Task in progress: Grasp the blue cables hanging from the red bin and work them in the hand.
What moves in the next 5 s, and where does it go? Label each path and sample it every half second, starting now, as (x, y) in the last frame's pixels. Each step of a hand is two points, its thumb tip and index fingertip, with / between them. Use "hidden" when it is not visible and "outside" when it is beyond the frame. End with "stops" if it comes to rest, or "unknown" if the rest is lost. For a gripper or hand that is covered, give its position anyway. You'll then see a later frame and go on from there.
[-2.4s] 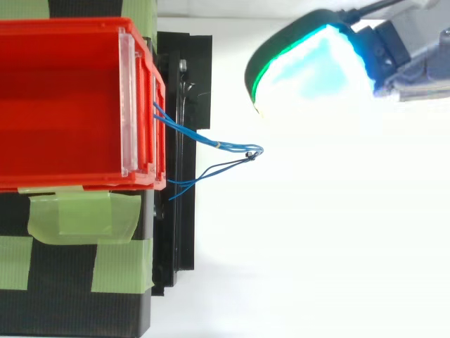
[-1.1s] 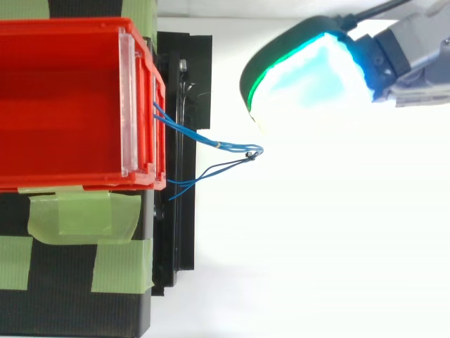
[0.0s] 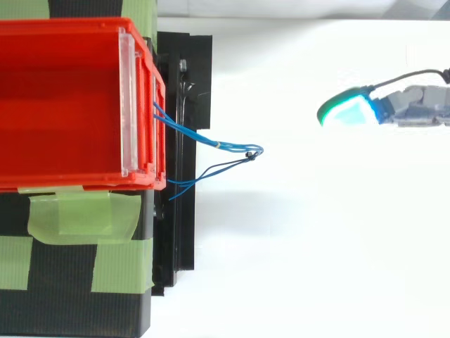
blue cable bundle: (219, 146) (219, 146) (219, 146) (221, 149) (233, 158) (236, 166) (249, 161) (258, 151) (267, 141) (276, 121) (283, 103)
robot hand: (449, 158)/(323, 127) (420, 149)/(308, 110) (340, 149)/(249, 106) (290, 165)/(205, 121) (264, 180)/(191, 139) (264, 189)/(191, 149) (285, 220)/(204, 179) (300, 205)/(237, 179) (315, 190)/(269, 179) (325, 151)/(294, 160) (331, 104)/(303, 129)

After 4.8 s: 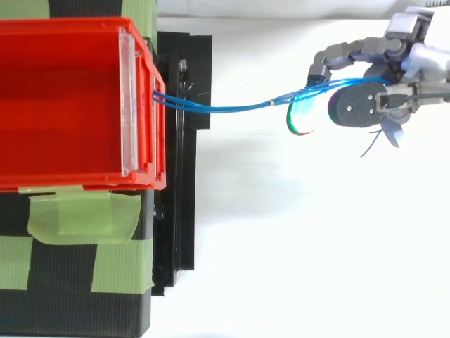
blue cable bundle: (281, 101) (285, 106) (291, 86) (290, 87) (289, 103) (288, 127) (287, 151) (285, 178) (282, 206) (280, 234) (273, 259)
robot hand: (326, 108)/(302, 132) (339, 98)/(305, 124) (344, 52)/(305, 91) (333, 50)/(304, 90) (323, 76)/(300, 106) (314, 115)/(294, 130) (306, 153)/(289, 154) (305, 186)/(289, 183) (306, 218)/(291, 212) (307, 249)/(293, 241) (305, 278)/(293, 265)

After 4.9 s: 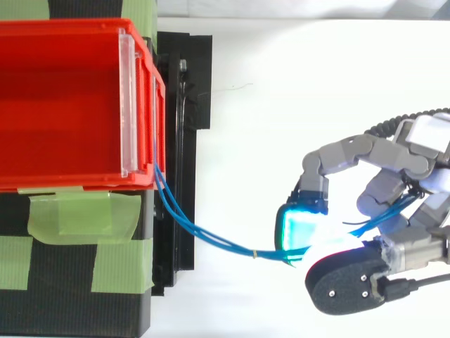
blue cable bundle: (275, 256) (267, 274) (267, 278) (267, 285) (265, 284) (254, 277) (245, 271) (245, 270) (240, 315) (243, 322) (243, 321)
robot hand: (305, 274)/(293, 262) (303, 293)/(293, 278) (303, 297)/(293, 283) (304, 304)/(294, 290) (300, 302)/(292, 288) (284, 289)/(281, 278) (273, 282)/(273, 273) (274, 280)/(274, 271) (280, 337)/(280, 325) (296, 337)/(292, 333) (304, 336)/(300, 332)

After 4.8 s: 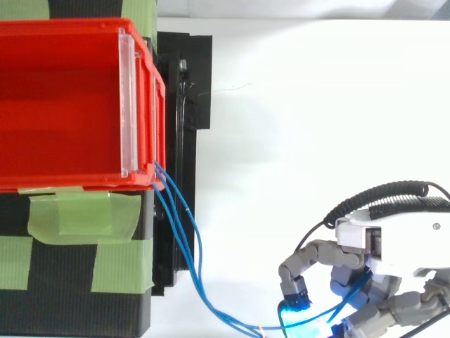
blue cable bundle: (245, 327) (240, 311) (228, 292) (225, 259) (225, 245) (226, 230) (226, 227) (227, 230) (229, 226) (230, 222) (232, 221)
robot hand: (305, 337)/(299, 337) (302, 332)/(301, 323) (288, 308)/(286, 294) (277, 258)/(274, 243) (273, 234)/(272, 222) (271, 213)/(269, 204) (271, 211)/(265, 201) (286, 227)/(260, 199) (281, 220)/(258, 197) (275, 213)/(255, 195) (274, 212)/(253, 193)

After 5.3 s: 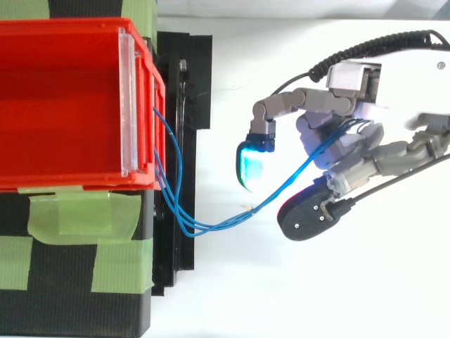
blue cable bundle: (232, 222) (235, 227) (239, 219) (242, 206) (239, 200) (237, 196) (236, 193) (237, 192) (241, 191) (248, 178) (256, 163)
robot hand: (277, 217)/(251, 191) (285, 233)/(273, 214) (284, 215)/(281, 210) (279, 188)/(281, 190) (273, 183)/(276, 184) (269, 181)/(270, 178) (268, 176)/(268, 172) (270, 174)/(267, 170) (276, 184)/(268, 174) (282, 183)/(273, 174) (290, 176)/(280, 170)

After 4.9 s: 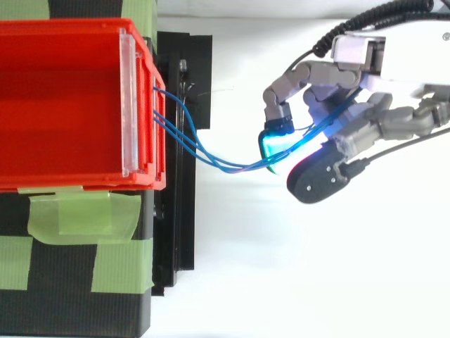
blue cable bundle: (255, 165) (262, 154) (269, 143) (275, 132) (280, 120) (282, 118) (287, 109) (289, 87) (288, 78) (285, 89) (283, 114)
robot hand: (287, 180)/(278, 173) (302, 163)/(290, 159) (318, 146)/(302, 145) (332, 129)/(313, 130) (335, 110)/(320, 114) (332, 103)/(324, 111) (339, 88)/(330, 100) (338, 58)/(333, 76) (333, 41)/(328, 64) (330, 54)/(322, 73) (329, 89)/(317, 97)

